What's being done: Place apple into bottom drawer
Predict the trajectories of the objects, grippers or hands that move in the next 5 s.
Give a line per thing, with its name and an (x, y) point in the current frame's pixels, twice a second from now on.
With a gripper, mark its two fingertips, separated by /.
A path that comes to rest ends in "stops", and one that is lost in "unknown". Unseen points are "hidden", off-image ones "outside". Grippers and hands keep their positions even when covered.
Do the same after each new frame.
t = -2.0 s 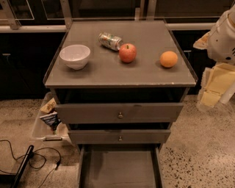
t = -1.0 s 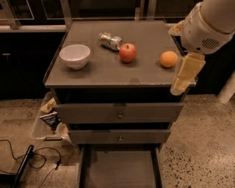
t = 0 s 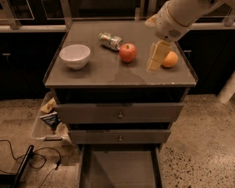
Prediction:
red apple: (128, 53) (128, 53) (128, 53) (128, 53) (128, 53) (128, 53) (128, 53) (128, 53) (128, 53) (129, 51) (132, 46)
robot gripper: (150, 72)/(146, 23) (140, 67)/(138, 20) (135, 65)/(136, 23) (133, 64)/(138, 27) (131, 63)/(139, 32) (127, 63)/(135, 34) (123, 63)/(131, 36) (122, 60)/(126, 42) (122, 58)/(124, 44) (123, 57)/(126, 42) (126, 53)/(129, 36)

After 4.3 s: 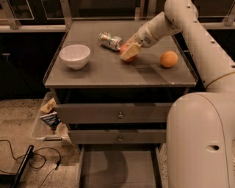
red apple: (129, 53) (131, 48) (134, 42) (136, 40) (141, 57) (158, 100) (159, 119) (152, 125) (137, 142) (135, 152) (134, 162)
robot gripper: (122, 58)/(125, 44) (125, 54)/(128, 38) (127, 51)/(132, 32) (129, 50)/(134, 28) (133, 68)/(139, 43) (150, 111)/(156, 87) (151, 129)/(156, 106) (144, 135)/(149, 113) (129, 152)/(134, 131) (128, 161)/(133, 142) (127, 170)/(133, 153)

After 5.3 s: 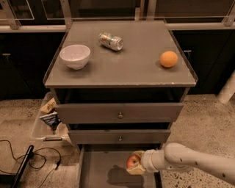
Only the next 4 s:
red apple: (134, 162) (133, 162) (134, 163) (135, 165) (134, 166) (131, 166) stops
robot gripper: (127, 170)/(133, 153) (127, 170)/(133, 154) (129, 171)/(134, 156) (129, 172)/(134, 157) (129, 172)/(134, 159) (126, 172)/(131, 159) stops

